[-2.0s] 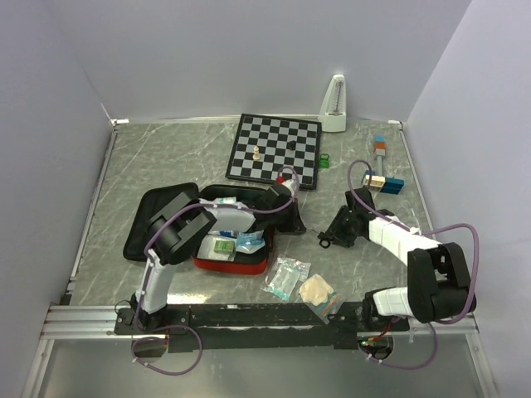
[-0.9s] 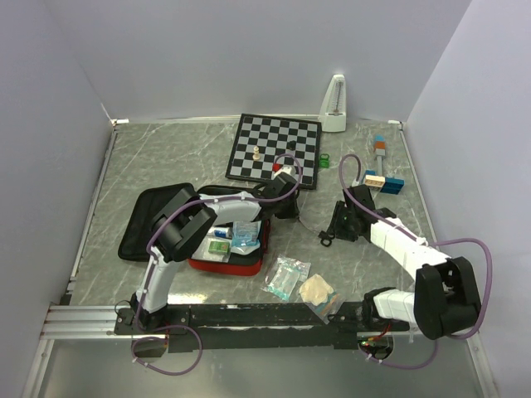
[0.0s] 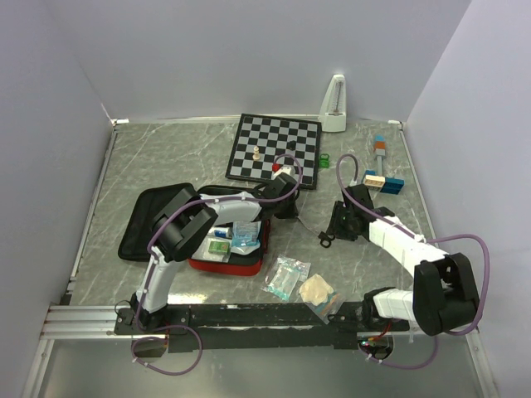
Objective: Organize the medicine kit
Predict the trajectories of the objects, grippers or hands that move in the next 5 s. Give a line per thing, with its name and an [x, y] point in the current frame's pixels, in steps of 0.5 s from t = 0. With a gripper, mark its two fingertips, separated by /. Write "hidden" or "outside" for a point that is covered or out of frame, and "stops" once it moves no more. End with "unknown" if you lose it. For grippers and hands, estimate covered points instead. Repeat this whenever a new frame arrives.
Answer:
robot's right gripper: [327, 232]/[337, 236] [326, 232]/[336, 235] [326, 232]/[336, 235] [326, 232]/[336, 235] [326, 232]/[336, 235] [324, 233]/[334, 235] [322, 232]/[332, 234] [321, 231]/[330, 231] [322, 238]/[331, 238] [319, 239]/[329, 238] [318, 239]/[330, 239]

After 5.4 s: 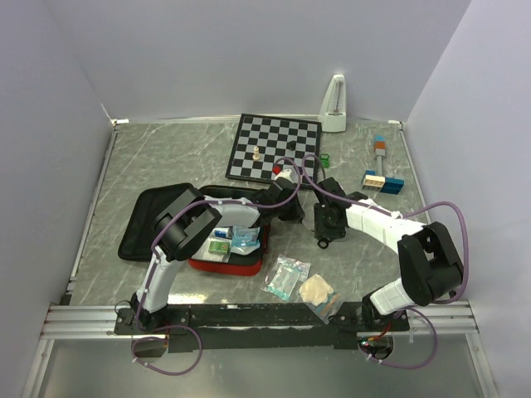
robot's left gripper: [302, 214]/[302, 214] [302, 214]/[302, 214] [302, 214]/[302, 214] [303, 213]/[303, 213] [293, 215]/[296, 215] [287, 216]/[291, 216] [287, 213]/[290, 213] [286, 218]/[288, 218] [288, 219]/[289, 219] [290, 218]/[291, 218] [293, 216]/[293, 216]
robot's right gripper: [319, 238]/[330, 238] [323, 239]/[332, 239] [319, 243]/[328, 243] [314, 240]/[325, 239] [313, 234]/[322, 233] [312, 232]/[321, 232] [313, 234]/[322, 234] stops

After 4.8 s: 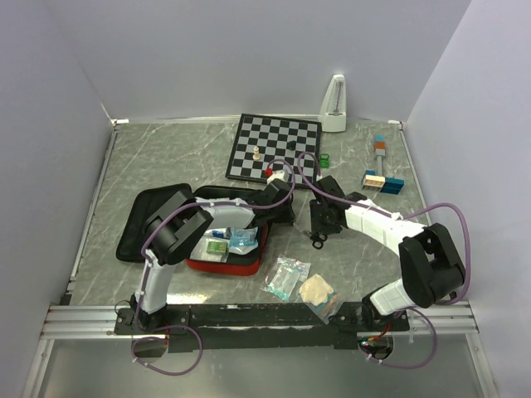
robot's left gripper: [292, 217]/[293, 216] [288, 215]/[291, 215] [289, 221]/[293, 221] [297, 221]/[300, 221] [296, 218]/[299, 218] [298, 216]/[300, 216] [300, 213]/[303, 213] [301, 213]/[303, 213] [300, 213]/[303, 213] [293, 216]/[296, 216] [295, 213]/[297, 212]
robot's right gripper: [315, 232]/[325, 232] [314, 236]/[324, 235] [311, 238]/[321, 239] [309, 241]/[318, 242] [310, 244]/[319, 244] [309, 245]/[320, 245] [311, 245]/[321, 245] [308, 244]/[317, 244] [305, 244]/[314, 244] stops

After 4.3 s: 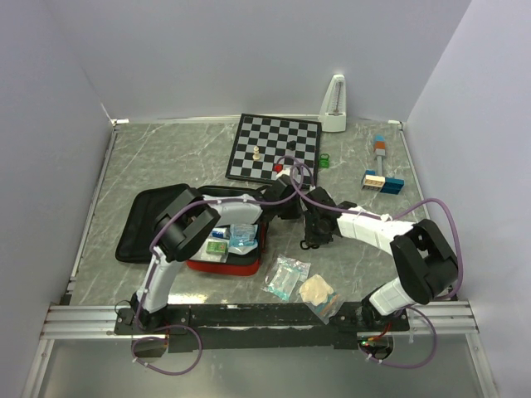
robot's left gripper: [299, 214]/[302, 214] [290, 213]/[293, 213] [302, 211]/[305, 210] [305, 214]/[307, 213] [305, 214]/[307, 214] [310, 211]/[310, 211] [312, 207]/[312, 207] [310, 209]/[310, 209] [309, 208]/[309, 208] stops

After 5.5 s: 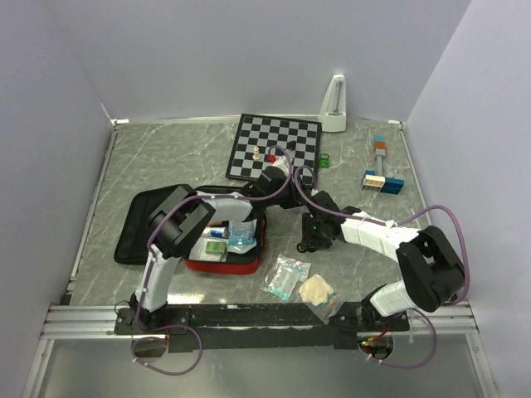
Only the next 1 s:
robot's left gripper: [304, 202]/[315, 200] [312, 203]/[319, 201] [317, 212]/[317, 212]

